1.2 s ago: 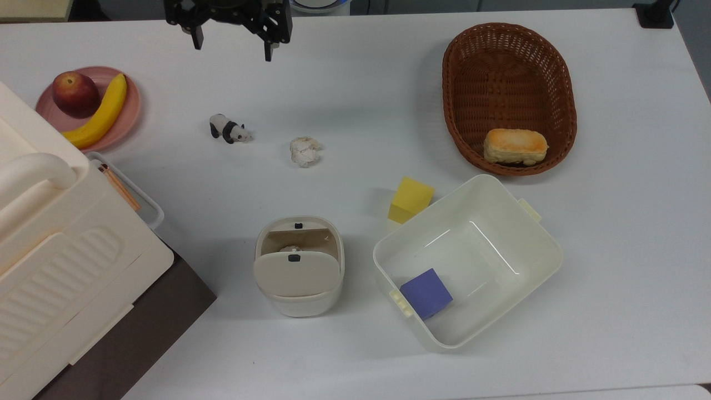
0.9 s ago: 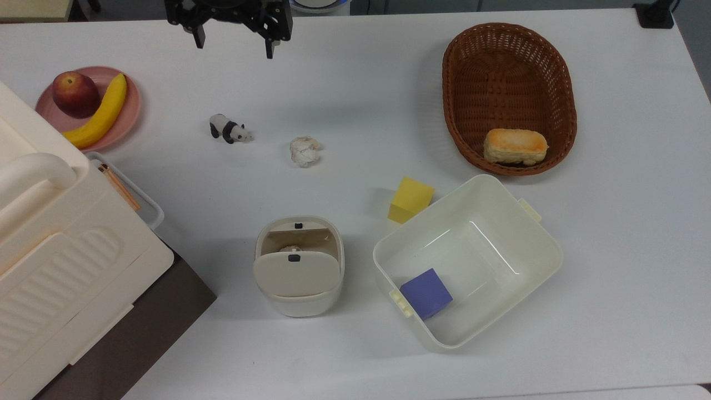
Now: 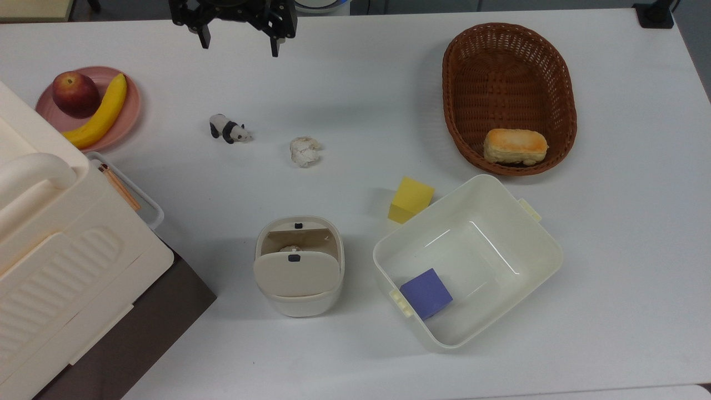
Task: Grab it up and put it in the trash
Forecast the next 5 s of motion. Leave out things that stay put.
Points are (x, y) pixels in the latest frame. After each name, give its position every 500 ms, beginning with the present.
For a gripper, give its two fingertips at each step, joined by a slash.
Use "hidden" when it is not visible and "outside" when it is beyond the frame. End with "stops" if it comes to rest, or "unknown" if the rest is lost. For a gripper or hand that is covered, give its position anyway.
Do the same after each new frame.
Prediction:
crumpled white paper ball: (306, 151) (306, 151) (306, 151) (306, 151) (306, 151) (306, 151) (306, 151) (306, 151) (306, 151) hidden (294, 166)
gripper: (211, 45)/(273, 52) (211, 45)/(273, 52) (205, 44)/(267, 52) (199, 45)/(262, 50) (192, 47)/(255, 50) (199, 64)/(259, 59) (216, 115)/(269, 105) (247, 140)/(292, 128) (288, 154)/(328, 141) (300, 153)/(315, 148) (299, 160)/(303, 159)

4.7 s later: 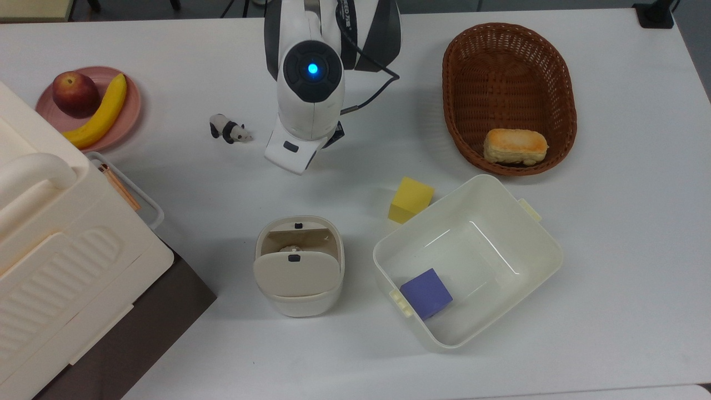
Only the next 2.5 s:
gripper: (305, 153)/(309, 152) (291, 166)/(296, 165) (285, 214)/(291, 214) (264, 229)/(317, 230) (255, 135)/(316, 140) (249, 79)/(308, 88)

